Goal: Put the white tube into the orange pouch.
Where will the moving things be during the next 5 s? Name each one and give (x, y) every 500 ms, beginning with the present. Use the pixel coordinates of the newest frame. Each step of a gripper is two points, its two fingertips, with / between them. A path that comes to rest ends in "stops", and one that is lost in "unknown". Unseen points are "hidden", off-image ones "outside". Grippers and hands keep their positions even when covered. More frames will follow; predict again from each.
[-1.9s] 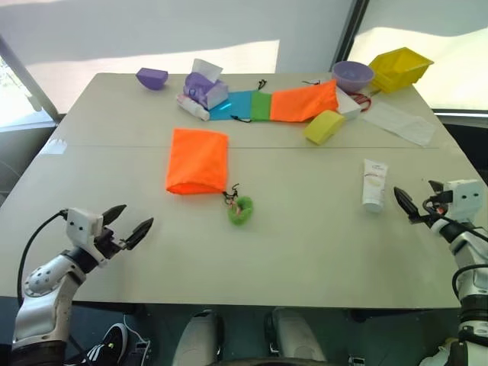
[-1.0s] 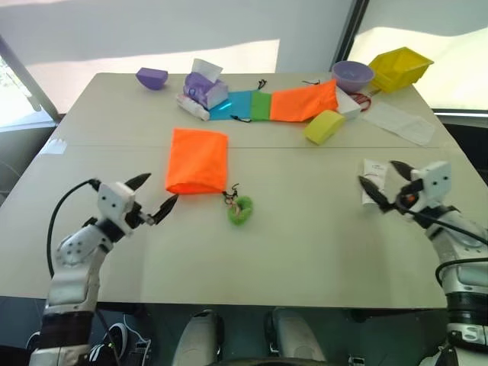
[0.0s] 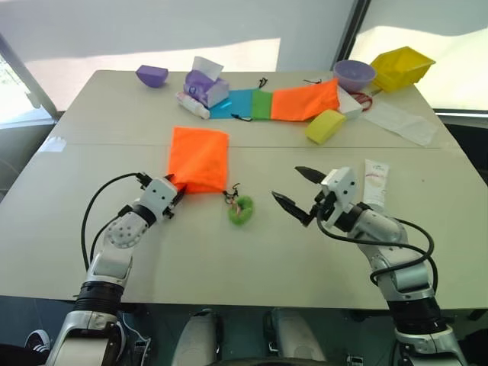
orange drawstring pouch: (197, 162) (201, 163) (200, 167) (199, 171) stops
white tube: (374, 185) (374, 185) (376, 185) (378, 185) (379, 185) (377, 185) (376, 184) (371, 182) (366, 180) (289, 213) (248, 213)
left gripper: (175, 175)/(186, 186) (183, 191)/(187, 193) (183, 196)/(187, 198) (184, 200)/(188, 203) (184, 204)/(188, 207) (184, 205)/(189, 207) (184, 205)/(189, 208) (185, 205)/(190, 208) (185, 206)/(190, 209) (186, 204)/(190, 206) (190, 196)/(195, 199)
right gripper: (271, 191)/(295, 168) (271, 193)/(296, 169) (303, 189)/(330, 170) (335, 186)/(363, 171) (367, 188)/(397, 176) (365, 193)/(394, 184) (363, 199)/(390, 192) (360, 200)/(385, 195) (357, 199)/(380, 195) (303, 242)/(317, 222) (265, 240)/(276, 219)

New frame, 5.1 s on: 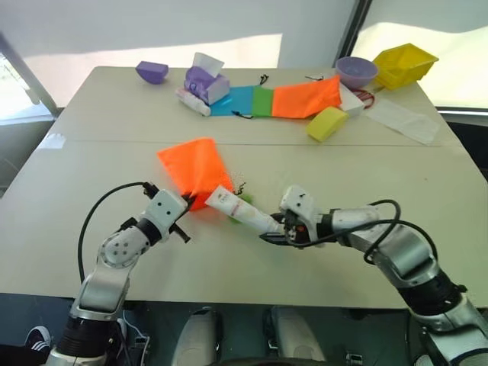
orange drawstring pouch: (196, 172) (196, 172) (196, 171) (189, 169) (182, 170) (177, 170) (172, 170) (168, 169) (174, 168) stops
white tube: (242, 211) (233, 218) (218, 201) (197, 189) (186, 185) (180, 183) (173, 181) (170, 179) (175, 177) stops
left gripper: (191, 194)/(196, 197) (191, 195)/(196, 197) (191, 195)/(196, 197) (189, 196)/(194, 198) (187, 195)/(192, 198) (186, 197)/(191, 199) (185, 197)/(191, 200) (183, 194)/(188, 195) (188, 191)/(193, 193) (182, 195)/(187, 197) (180, 199)/(185, 201)
right gripper: (259, 236)/(270, 217) (251, 242)/(262, 220) (233, 223)/(245, 205) (214, 211)/(223, 196) (202, 209)/(211, 193) (194, 207)/(203, 190) (186, 206)/(194, 188) (182, 203)/(191, 187) (185, 201)/(194, 185) (184, 198)/(194, 185) (177, 208)/(189, 184)

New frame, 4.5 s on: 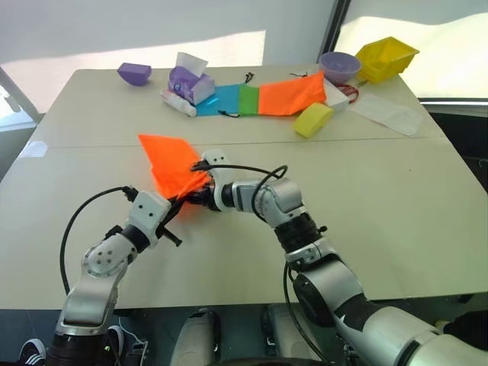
orange drawstring pouch: (175, 167) (173, 170) (172, 172) (175, 173) (173, 175) (172, 175) (174, 175) (174, 178) (174, 179) (178, 178) (180, 178)
white tube: (176, 175) (175, 177) (173, 178) (177, 180) (175, 181) (175, 181) (175, 181) (174, 184) (174, 184) (177, 184) (179, 183)
green fuzzy ring: hidden hidden hidden (223, 202) (221, 203) (222, 197) (225, 200) (240, 202) (237, 203) (238, 199) (241, 194)
left gripper: (182, 195)/(187, 197) (180, 199)/(185, 201) (178, 203)/(183, 206) (178, 206)/(183, 208) (170, 208)/(175, 210) (170, 208)/(175, 210) (172, 209)/(177, 211) (171, 210)/(180, 216) (171, 192)/(191, 219) (195, 163)/(214, 193) (220, 178)/(235, 201)
right gripper: (184, 198)/(194, 185) (177, 208)/(189, 184) (170, 217)/(185, 183) (193, 211)/(210, 179) (209, 215)/(225, 187) (219, 207)/(227, 194) (229, 203)/(233, 196) (246, 201)/(248, 193) (243, 202)/(246, 194) (244, 199)/(247, 191) (248, 195)/(251, 187)

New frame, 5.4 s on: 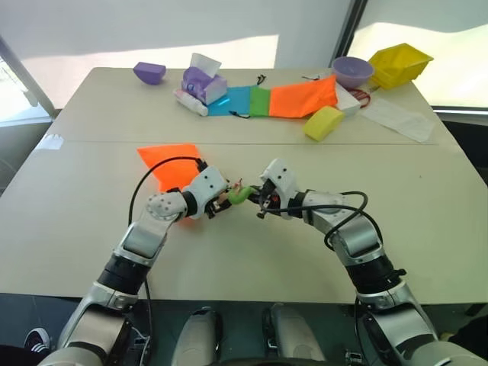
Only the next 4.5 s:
green fuzzy ring: (239, 195) (239, 195) (239, 195) (239, 195) (246, 190) (259, 182) (287, 175) (277, 183) (274, 194) (278, 199)
left gripper: (228, 181)/(236, 199) (230, 182)/(236, 199) (230, 187)/(233, 197) (228, 191)/(231, 195) (224, 193)/(227, 196) (218, 195)/(222, 198) (207, 198)/(211, 202) (211, 180)/(223, 198) (183, 174)/(200, 194) (146, 192)/(166, 207)
right gripper: (247, 196)/(250, 188) (246, 197)/(249, 188) (246, 197)/(249, 188) (246, 197)/(249, 188) (254, 192)/(257, 183) (266, 184)/(270, 175) (294, 175)/(297, 165) (279, 184)/(291, 169) (291, 195)/(306, 172) (300, 221)/(314, 192)

